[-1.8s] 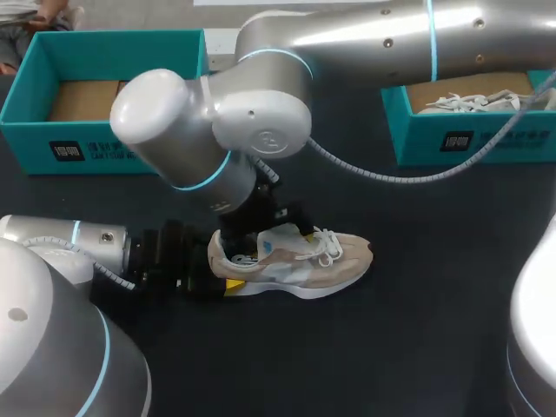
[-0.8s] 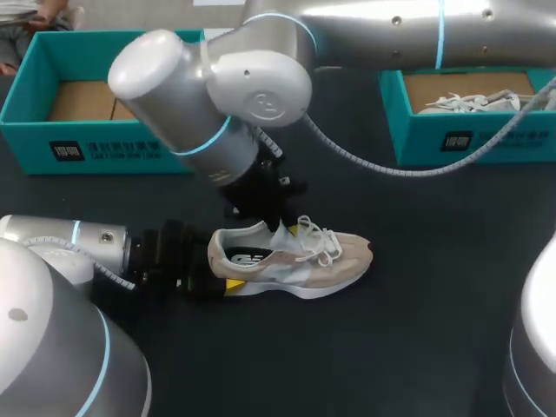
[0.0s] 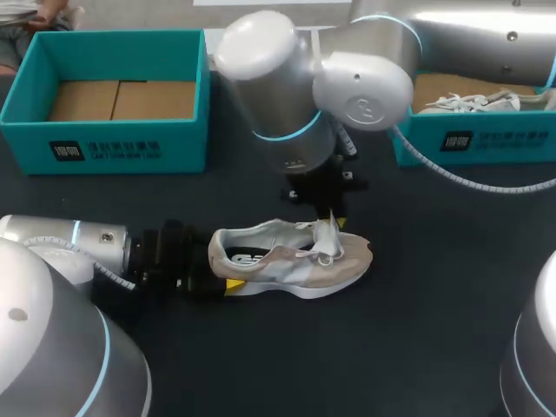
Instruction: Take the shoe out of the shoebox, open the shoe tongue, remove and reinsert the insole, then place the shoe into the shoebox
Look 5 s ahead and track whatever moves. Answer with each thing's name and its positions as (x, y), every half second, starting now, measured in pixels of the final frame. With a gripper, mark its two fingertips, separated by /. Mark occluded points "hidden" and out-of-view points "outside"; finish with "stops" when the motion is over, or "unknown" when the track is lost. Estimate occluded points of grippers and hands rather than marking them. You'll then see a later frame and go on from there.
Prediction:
robot's right gripper: (337, 227)/(338, 227) (349, 236)/(358, 236) (347, 245)/(388, 249) (324, 214)/(373, 218) (282, 191)/(334, 182) (263, 189)/(280, 177) (261, 188)/(261, 188) (255, 204)/(255, 204) (253, 241)/(253, 241) (262, 254)/(262, 254) (270, 258)/(273, 248)

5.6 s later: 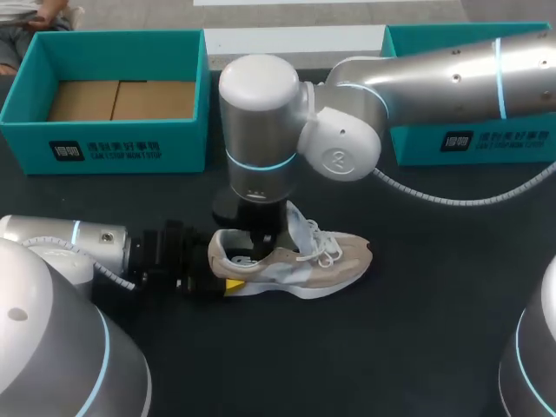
black insole with white logo: (291, 263) (291, 263) (290, 254) (275, 244) (270, 244) (264, 243) (258, 242) (258, 242) (258, 242) (256, 239) (244, 226)
robot's right gripper: (266, 267)/(268, 258) (266, 266)/(266, 265) (277, 239)/(277, 239) (260, 228)/(260, 227) (240, 227)/(240, 226) (234, 234)/(240, 220) (231, 233)/(239, 214) (236, 234)/(236, 219) (232, 240)/(228, 234) (232, 249)/(228, 246) (216, 233)/(215, 233)

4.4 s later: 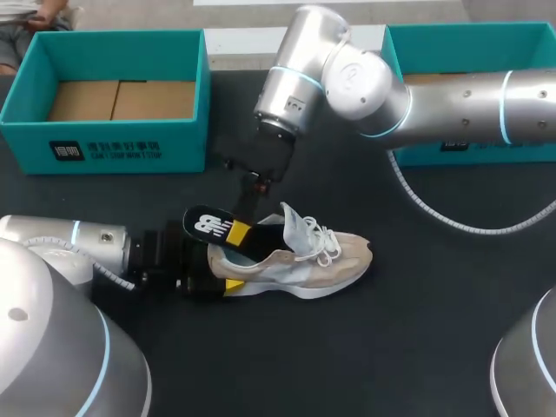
black insole with white logo: (258, 242) (246, 228) (233, 197) (219, 152) (229, 128) (250, 114) (272, 120) (308, 105) (322, 120) (330, 143) (337, 167)
robot's right gripper: (233, 248)/(228, 244) (223, 243)/(222, 242) (192, 175)/(192, 175) (184, 133)/(184, 133) (188, 95)/(188, 95) (223, 78)/(223, 78) (248, 85)/(248, 85) (275, 60)/(275, 61) (306, 67)/(306, 68) (311, 97)/(311, 98) (312, 110)/(312, 111)

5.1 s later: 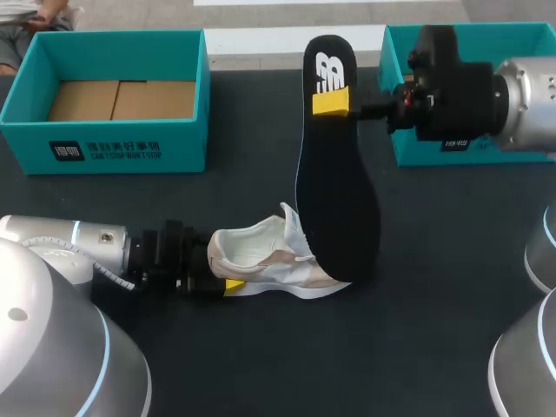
robot's left gripper: (242, 251)/(244, 285) (242, 252)/(243, 285) (235, 251)/(235, 288) (228, 243)/(231, 278) (227, 236)/(230, 272) (226, 227)/(231, 261) (231, 224)/(237, 261) (239, 219)/(246, 256) (256, 211)/(264, 247) (270, 228)/(274, 246) (276, 241)/(276, 244)

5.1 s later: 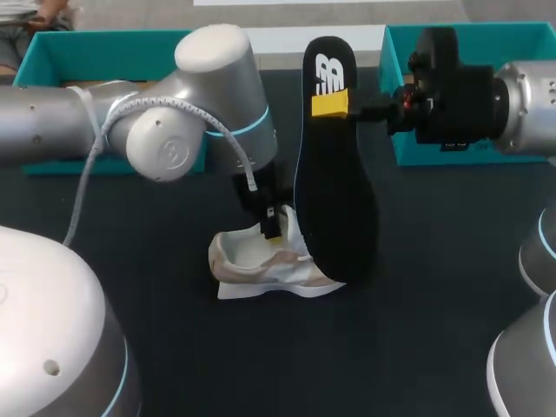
beige and white sneaker: (288, 261) (277, 246) (268, 234) (269, 227) (277, 226) (285, 234) (294, 246) (302, 258) stops
black insole with white logo: (335, 167) (335, 167) (335, 167) (335, 167) (335, 167) (335, 167) (335, 167) (335, 167) (337, 160) (340, 151) (386, 137)
robot's left gripper: (276, 243)/(276, 244) (272, 227)/(271, 228) (268, 220)/(267, 221) (274, 218)/(273, 218) (292, 215)/(290, 215) (303, 228)/(301, 228) (314, 249)/(312, 248) (323, 254)/(313, 251) (348, 204)/(306, 200) (340, 164)/(292, 166) (307, 140)/(256, 148)
robot's right gripper: (311, 112)/(311, 113) (311, 113)/(311, 113) (311, 113)/(311, 113) (311, 113)/(311, 113) (311, 113)/(311, 113) (311, 113)/(311, 113) (311, 113)/(311, 113) (311, 113)/(311, 113) (311, 113)/(311, 113) (321, 96)/(321, 97) (387, 78)/(386, 79)

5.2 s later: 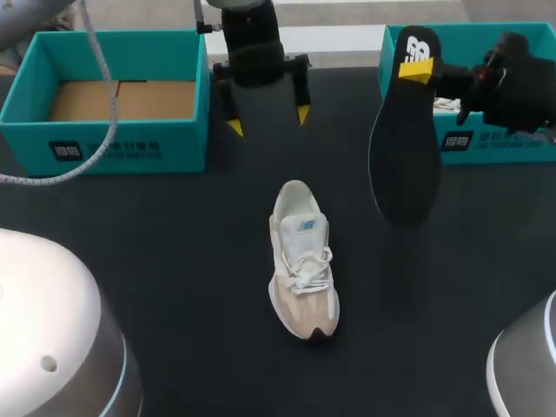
black insole with white logo: (407, 133) (402, 122) (395, 116) (385, 114) (364, 124) (337, 141) (314, 142) (296, 139) (277, 135) (256, 136) (251, 136)
robot's left gripper: (297, 125)/(245, 136) (284, 113)/(234, 133) (292, 109)/(245, 135) (288, 92)/(250, 125) (275, 98)/(253, 136) (271, 108)/(265, 149) (289, 123)/(288, 152) (302, 137)/(302, 140) (276, 133)/(276, 136) (257, 139)/(257, 142) (252, 135)/(252, 138)
robot's right gripper: (398, 77)/(398, 78) (390, 65)/(390, 66) (388, 65)/(387, 67) (370, 68)/(369, 70) (370, 68)/(369, 70) (334, 97)/(334, 98) (304, 99)/(304, 101) (292, 99)/(292, 100) (308, 92)/(303, 125) (355, 90)/(349, 136) (359, 90)/(353, 136)

